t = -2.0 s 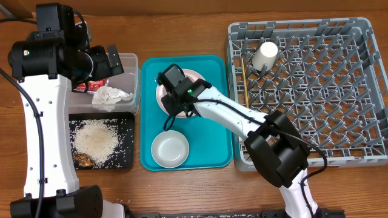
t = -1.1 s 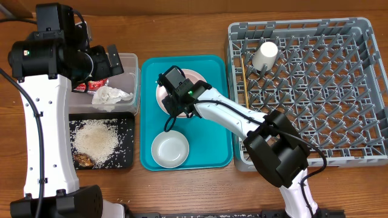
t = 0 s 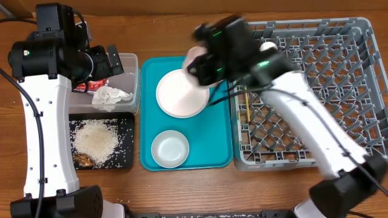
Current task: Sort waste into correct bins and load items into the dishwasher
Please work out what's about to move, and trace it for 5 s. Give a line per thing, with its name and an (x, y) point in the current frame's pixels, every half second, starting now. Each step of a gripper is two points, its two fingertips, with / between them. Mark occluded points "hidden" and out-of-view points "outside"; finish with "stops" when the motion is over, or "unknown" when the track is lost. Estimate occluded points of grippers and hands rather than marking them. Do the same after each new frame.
small pink bowl: (200, 62) (273, 42) (279, 56) (278, 64) (283, 67) (283, 73) (287, 74) stops
robot's right gripper: (191, 70)/(191, 70) (273, 36)/(273, 36) (285, 47)/(285, 47) (282, 54)/(282, 54) (289, 56)/(290, 58) (303, 58)/(305, 63) (322, 47)/(327, 51) (290, 60)/(290, 60) (293, 70)/(294, 70) (303, 71)/(304, 71) (300, 62)/(301, 62)

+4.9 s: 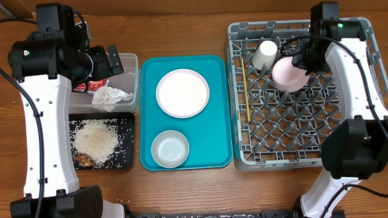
grey bowl: (170, 149) (170, 149) (170, 149) (170, 149) (170, 149) (170, 149) (170, 149) (170, 149) (170, 149) (170, 149) (177, 143)
robot's right gripper: (303, 65)/(304, 65) (293, 67)/(294, 67) (301, 73)/(302, 73) (260, 71)/(264, 72) (204, 103)/(210, 103) (162, 143)/(168, 139) (155, 158)/(161, 153) (152, 155)/(159, 150) (152, 158)/(160, 153) (150, 162)/(156, 157) (154, 158)/(160, 155)

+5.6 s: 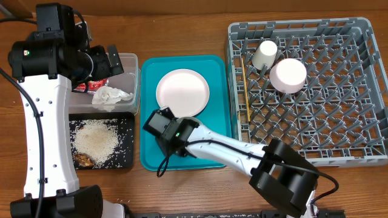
grey bowl: (186, 135) (192, 133) hidden (235, 92) (246, 100) (264, 106) (266, 107) (272, 112) (277, 117) (281, 118) (281, 118)
robot's right gripper: (169, 140)/(174, 137) (177, 138)/(179, 137) (179, 133)/(180, 133) (211, 98)/(211, 98) (250, 96)/(250, 96) (268, 99)/(268, 99) (268, 100)/(268, 100) (280, 97)/(280, 97) (295, 94)/(297, 99) (302, 84)/(306, 89) (285, 104)/(286, 104)

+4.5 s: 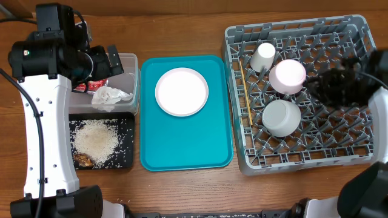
robot's right gripper: (302, 84)/(306, 89) (285, 104)/(286, 104) (284, 105)/(285, 105) (282, 115)/(283, 115) (285, 107)/(286, 108) (246, 100)/(256, 99) (231, 104)/(239, 102) (234, 99)/(237, 98) (234, 95)/(235, 95) (229, 87)/(239, 87) (205, 73)/(215, 71)

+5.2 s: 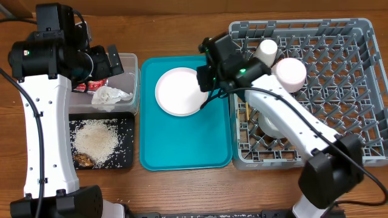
pale pink plate: (182, 91) (182, 91) (182, 91) (187, 85) (206, 61) (226, 38) (257, 52) (279, 64) (273, 69) stops
robot's right gripper: (198, 78)/(209, 76) (202, 81)/(213, 79) (203, 90)/(213, 87) (201, 92)/(207, 91) (202, 83)/(202, 83) (267, 35)/(268, 35) (312, 50)/(312, 49) (301, 56)/(301, 56) (295, 60)/(295, 60) stops

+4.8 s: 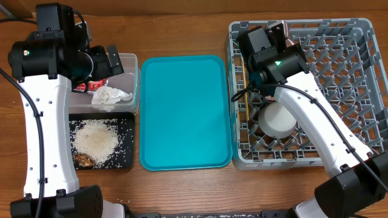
pale pink plate: (276, 69) (273, 73) (267, 78) stops
robot's right gripper: (298, 59)/(298, 59) (297, 61)/(297, 61) (288, 65)/(295, 62) (269, 62)/(286, 56) (220, 59)/(250, 49) (214, 61)/(244, 51) (217, 61)/(248, 50) (272, 69)/(317, 52) (295, 115)/(338, 102) (275, 124)/(310, 112) (268, 128)/(298, 120)

